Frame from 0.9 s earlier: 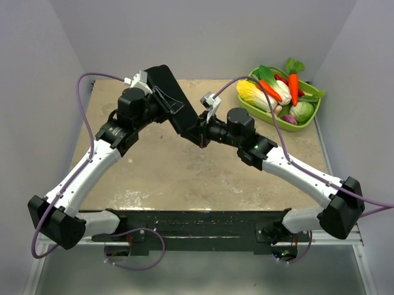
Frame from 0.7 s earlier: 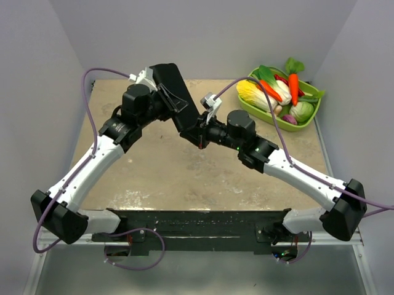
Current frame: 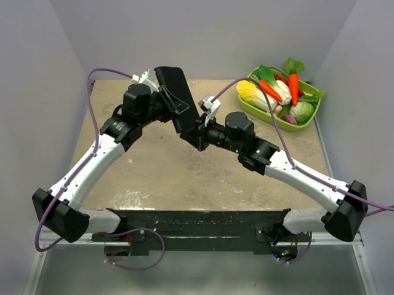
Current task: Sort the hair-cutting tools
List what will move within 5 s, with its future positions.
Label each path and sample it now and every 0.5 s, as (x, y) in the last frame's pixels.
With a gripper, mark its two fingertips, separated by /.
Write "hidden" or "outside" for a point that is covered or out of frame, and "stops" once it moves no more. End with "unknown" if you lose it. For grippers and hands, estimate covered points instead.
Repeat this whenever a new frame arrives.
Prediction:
black zippered case: (177, 100) (185, 109) (182, 109) (178, 123) (173, 143) (171, 170) (174, 179) (182, 185) (188, 184) (193, 179) (203, 159)
robot's left gripper: (183, 108)/(187, 105) (189, 115)/(193, 112) (188, 116)/(191, 114) (184, 130)/(187, 129) (178, 155)/(180, 154) (175, 182)/(177, 182) (177, 192)/(179, 192) (184, 198)/(186, 198) (188, 194)/(190, 194) (192, 193)/(194, 194) (204, 169)/(207, 169)
robot's right gripper: (181, 135)/(181, 135) (199, 148)/(199, 148) (208, 144)/(208, 144) (206, 151)/(206, 151) (198, 156)/(198, 156) (190, 141)/(190, 141) (187, 143)/(187, 143) (185, 147)/(185, 147) (191, 146)/(190, 145) (206, 137)/(208, 126) (228, 140)/(247, 126)

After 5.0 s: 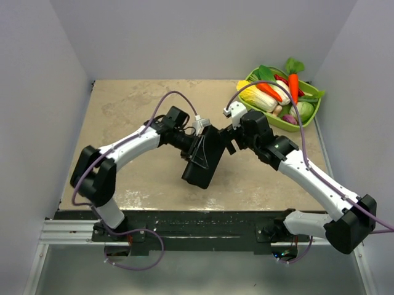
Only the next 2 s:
black zippered case: (204, 157) (212, 145) (207, 146) (200, 147) (200, 147)
robot's left gripper: (205, 167)/(208, 167) (212, 154)/(216, 154) (202, 150)/(210, 151) (174, 116)/(194, 119) (136, 100)/(161, 101)
robot's right gripper: (227, 141)/(246, 128) (227, 151)/(247, 141) (227, 153)/(248, 144) (220, 147)/(241, 141) (215, 121)/(238, 116)

